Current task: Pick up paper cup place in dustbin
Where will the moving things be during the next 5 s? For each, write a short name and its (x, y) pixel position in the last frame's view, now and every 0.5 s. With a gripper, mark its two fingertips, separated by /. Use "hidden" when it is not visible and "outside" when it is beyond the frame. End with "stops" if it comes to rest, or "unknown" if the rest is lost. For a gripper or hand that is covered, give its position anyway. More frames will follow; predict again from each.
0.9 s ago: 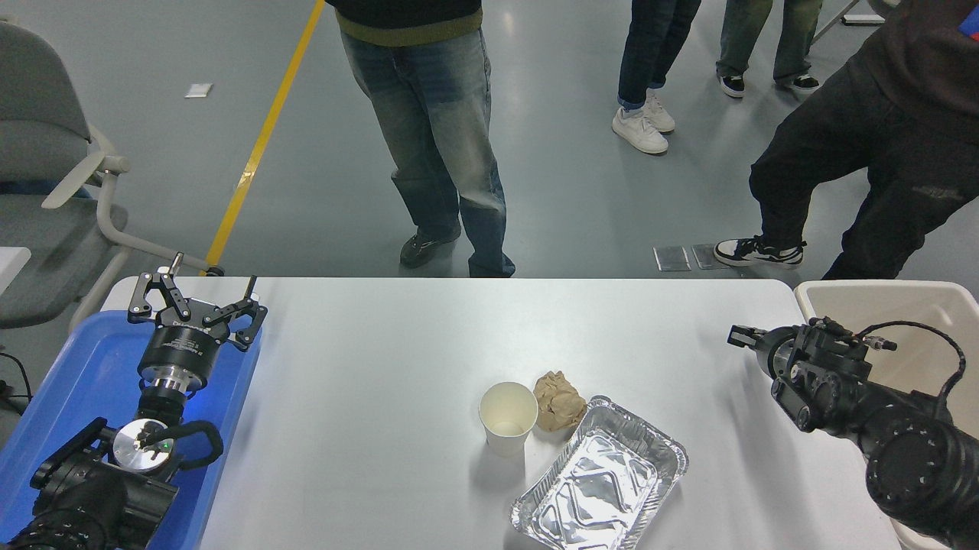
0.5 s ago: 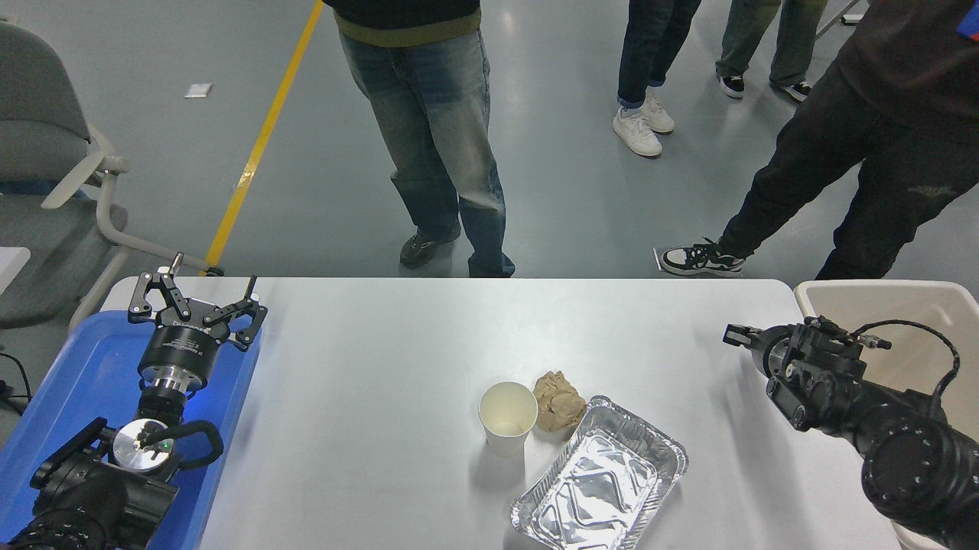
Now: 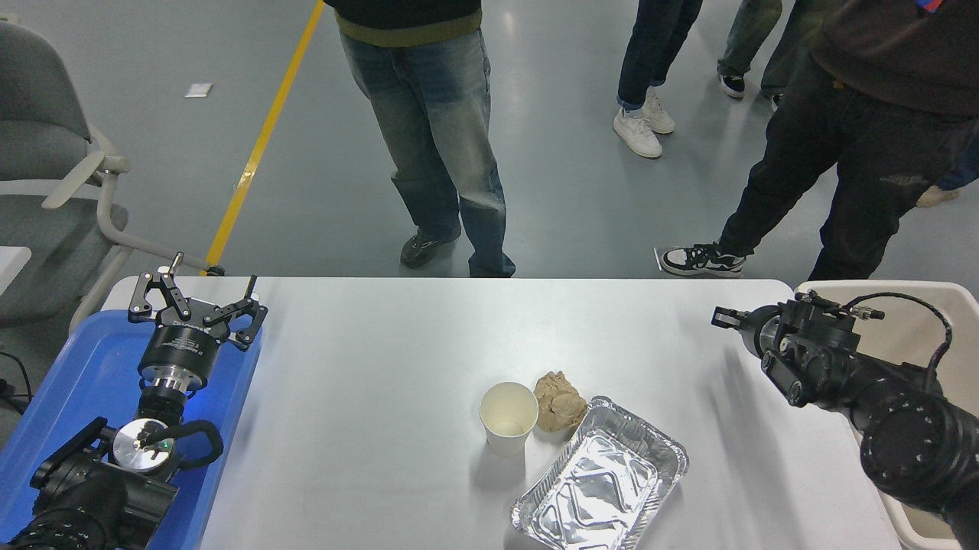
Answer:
white paper cup: (508, 419) (508, 419) (508, 419) (508, 419) (508, 419) (508, 419) (508, 419) (508, 419) (517, 423) (531, 419) (535, 415)
robot's right gripper: (737, 318)/(747, 321) (721, 309)/(779, 323) (670, 388)/(741, 384) (681, 381)/(765, 368) (599, 319)/(682, 311) (519, 300)/(586, 306) (476, 370)/(538, 379) (500, 408)/(556, 410) (547, 425)/(547, 425) (551, 421)/(551, 421) (556, 422)/(556, 422)

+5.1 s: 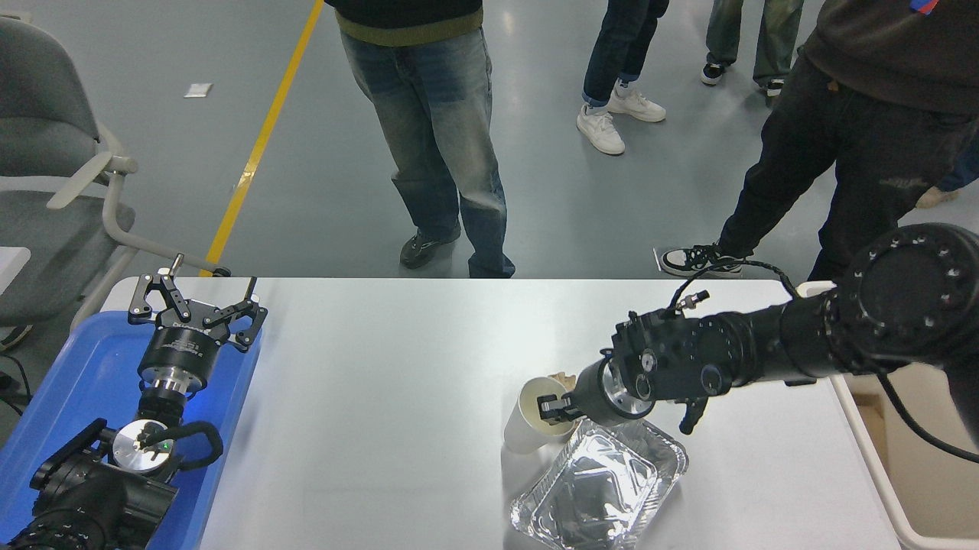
white paper cup: (535, 414) (556, 353) (601, 290) (769, 219) (936, 248) (963, 329) (933, 392) (907, 412) hidden hidden hidden
robot's right gripper: (556, 419)/(556, 419) (571, 370)/(571, 370) (624, 288)/(624, 288) (773, 229)/(773, 229) outside outside (952, 401)/(952, 401) (918, 384)/(975, 432) (865, 259)/(931, 285) (715, 282)/(785, 271) (683, 372)/(760, 351)

